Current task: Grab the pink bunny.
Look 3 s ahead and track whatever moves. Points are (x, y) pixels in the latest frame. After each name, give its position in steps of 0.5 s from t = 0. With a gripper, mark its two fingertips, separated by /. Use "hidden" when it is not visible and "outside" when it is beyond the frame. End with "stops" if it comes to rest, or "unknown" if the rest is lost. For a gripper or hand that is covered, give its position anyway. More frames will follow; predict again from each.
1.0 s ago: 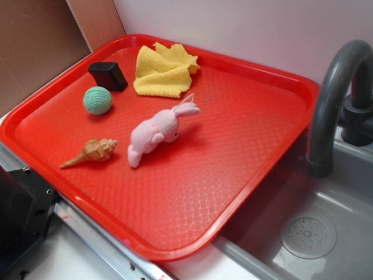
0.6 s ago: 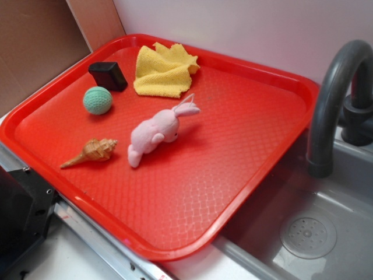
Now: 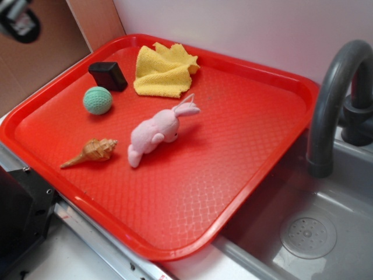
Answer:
pink plush bunny: (157, 130) (157, 130) (157, 130) (156, 131) (154, 131) (151, 130) (149, 129)
robot's right gripper: (10, 22)/(37, 30) (103, 58)/(130, 70) (145, 98)/(168, 116) (149, 116)/(172, 136) (148, 130)/(170, 151) (149, 134)/(165, 150) (123, 92)/(143, 102)

